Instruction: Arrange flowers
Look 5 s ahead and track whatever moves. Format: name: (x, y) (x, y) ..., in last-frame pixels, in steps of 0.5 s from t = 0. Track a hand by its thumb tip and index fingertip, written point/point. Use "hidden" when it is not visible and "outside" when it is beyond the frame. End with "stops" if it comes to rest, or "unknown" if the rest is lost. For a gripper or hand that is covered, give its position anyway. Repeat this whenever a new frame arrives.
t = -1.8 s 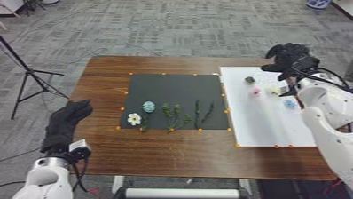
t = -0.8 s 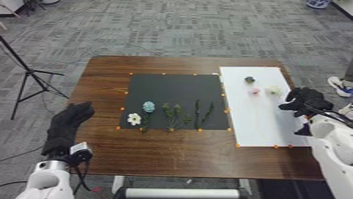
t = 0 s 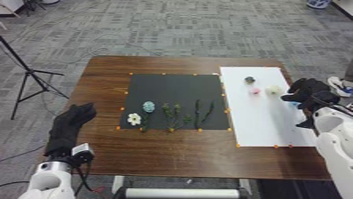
small light blue flower: (290, 104) (290, 104) hidden hidden hidden hidden (168, 97) (169, 98) (168, 102) stops
left robot hand: (73, 106)/(93, 103) (74, 106)/(94, 103) (74, 105)/(93, 103) (72, 105)/(91, 103) (73, 103)/(93, 102) (75, 102)/(95, 100) (78, 101)/(98, 100) stops
right robot hand: (281, 98)/(288, 92) (285, 107)/(292, 102) (277, 98)/(280, 94) (231, 72)/(233, 67) (183, 85)/(184, 80) (164, 98)/(164, 92) (164, 100)/(165, 94) (166, 100)/(166, 94) (166, 104)/(164, 98) (172, 103)/(171, 95) (201, 97)/(201, 87)

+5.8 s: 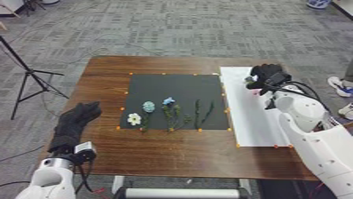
pink flower: (255, 92) hidden hidden hidden hidden hidden hidden (186, 103) (186, 104) stops
right robot hand: (246, 86)/(250, 75) (249, 92)/(251, 82) (251, 97)/(252, 89) (249, 86)/(249, 80) (235, 71)/(233, 67) (197, 85)/(195, 81) (186, 96)/(184, 91) (184, 102)/(182, 97) (182, 103)/(182, 97) (182, 101)/(184, 94) (187, 95)/(189, 87)

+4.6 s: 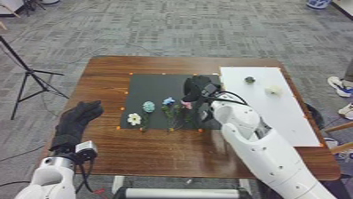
large cream flower: (274, 91) (274, 91) (274, 91) (274, 91) (274, 91) (274, 91) (252, 80) (229, 70) (211, 92) (206, 101) (206, 102)
right robot hand: (183, 100)/(185, 93) (188, 94)/(190, 86) (212, 90)/(216, 78) (242, 87)/(248, 70) (262, 89)/(269, 71) (268, 99)/(274, 86) (248, 87)/(252, 76) (227, 75)/(229, 66) (211, 96)/(208, 86) (207, 105)/(202, 95) (207, 105)/(204, 93)

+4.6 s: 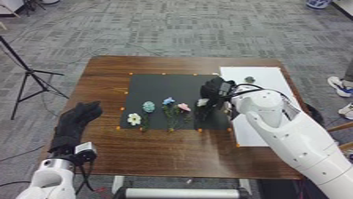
left robot hand: (79, 103)/(99, 102) (80, 103)/(100, 101) (78, 100)/(95, 97) (76, 97)/(88, 91) (75, 95)/(84, 88) (76, 99)/(89, 92) (78, 100)/(92, 91) (78, 97)/(91, 88) (76, 97)/(87, 89) stops
right robot hand: (206, 106)/(201, 96) (208, 105)/(205, 92) (217, 99)/(217, 86) (229, 92)/(232, 79) (239, 87)/(244, 75) (244, 86)/(246, 77) (248, 76)/(249, 70) (247, 72)/(247, 66) (239, 95)/(237, 88) (227, 112)/(224, 105) (218, 118)/(217, 111)

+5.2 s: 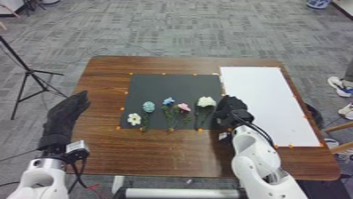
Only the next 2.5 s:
left robot hand: (76, 98)/(87, 91) (76, 98)/(87, 90) (75, 97)/(88, 89) (74, 96)/(89, 87) (73, 95)/(91, 85) (74, 94)/(92, 84)
right robot hand: (216, 119)/(215, 113) (211, 111)/(217, 104) (221, 100)/(229, 91) (240, 87)/(250, 75) (259, 73)/(270, 59) (256, 80)/(262, 66)

